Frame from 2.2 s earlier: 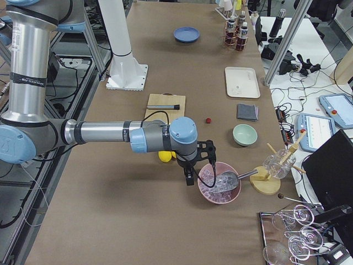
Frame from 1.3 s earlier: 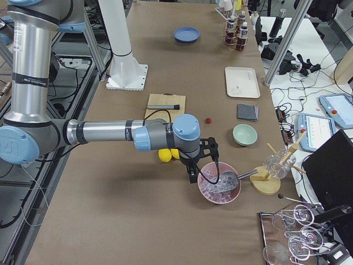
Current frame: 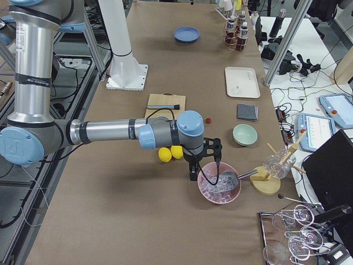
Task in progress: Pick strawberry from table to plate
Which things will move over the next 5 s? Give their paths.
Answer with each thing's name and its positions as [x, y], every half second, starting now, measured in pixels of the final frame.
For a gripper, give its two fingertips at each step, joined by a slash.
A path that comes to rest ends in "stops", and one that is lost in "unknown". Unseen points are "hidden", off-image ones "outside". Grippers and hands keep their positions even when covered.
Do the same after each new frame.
blue plate: [186, 34] [186, 34] [186, 34] [186, 34] [188, 36] [189, 42] [190, 51] [191, 60] [187, 68] [183, 75] [183, 76]
right gripper: [194, 181]/[194, 177] [193, 181]/[193, 178] [193, 182]/[193, 178] [192, 182]/[192, 178] [198, 176]/[198, 173] [205, 162]/[205, 159] [209, 142]/[210, 139] [214, 123]/[214, 120] [211, 123]/[212, 120] [208, 122]/[209, 120] [205, 108]/[205, 106]
left gripper: outside outside [190, 27]/[190, 25] [190, 29]/[190, 27] [190, 31]/[190, 29] [190, 36]/[190, 35] [189, 44]/[189, 43] [189, 52]/[189, 50] [185, 58]/[185, 57] [181, 64]/[181, 63] [187, 57]/[187, 56]

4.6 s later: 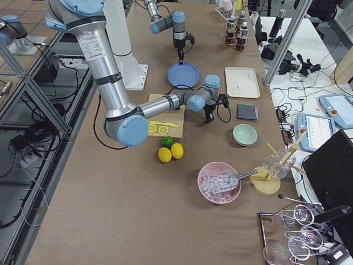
right gripper: [208, 122]/[209, 120] [204, 104]/[205, 102] [200, 88]/[200, 85] [194, 84]/[194, 82] [187, 81]/[187, 79] [186, 86]/[186, 84] [199, 118]/[201, 115] [212, 149]/[215, 146] [209, 181]/[212, 178] [207, 185]/[210, 182] [206, 187]/[209, 184]
left gripper: [181, 65]/[181, 63] [189, 56]/[189, 54] [197, 47]/[197, 45] [199, 44]/[199, 42] [201, 41]/[201, 39] [202, 36]/[202, 34] [199, 23]/[199, 21] [197, 10]/[197, 8] outside outside outside

